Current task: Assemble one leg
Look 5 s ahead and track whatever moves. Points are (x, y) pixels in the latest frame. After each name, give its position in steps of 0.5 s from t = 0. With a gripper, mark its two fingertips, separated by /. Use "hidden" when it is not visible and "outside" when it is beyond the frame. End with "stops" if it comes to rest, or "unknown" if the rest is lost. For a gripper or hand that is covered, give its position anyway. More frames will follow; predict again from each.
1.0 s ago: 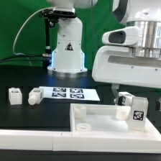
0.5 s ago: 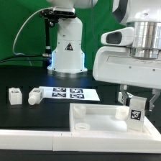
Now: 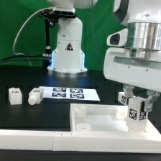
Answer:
gripper: (133, 106)/(144, 110) (139, 107)/(141, 110) (133, 105)/(149, 112) (128, 107)/(156, 113) (130, 107)/(156, 112) (139, 107)/(149, 111) (143, 109)/(145, 112) (134, 108)/(148, 113) (126, 108)/(154, 114) (122, 109)/(150, 113) (130, 110)/(142, 113)

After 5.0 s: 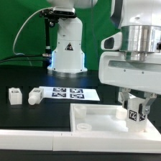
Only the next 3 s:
white table leg with marker tags: (137, 116) (139, 116) (138, 117) (138, 117) (138, 117) (137, 116) (132, 115)
white square tabletop: (110, 121) (110, 121) (110, 121) (109, 121) (109, 121) (108, 120) (105, 118)
gripper: (130, 110)/(142, 113) (135, 109)/(138, 113) (135, 108)/(138, 114) (135, 108)/(158, 115) (126, 110)/(158, 114) (132, 111)/(146, 113) (127, 110)/(141, 113)

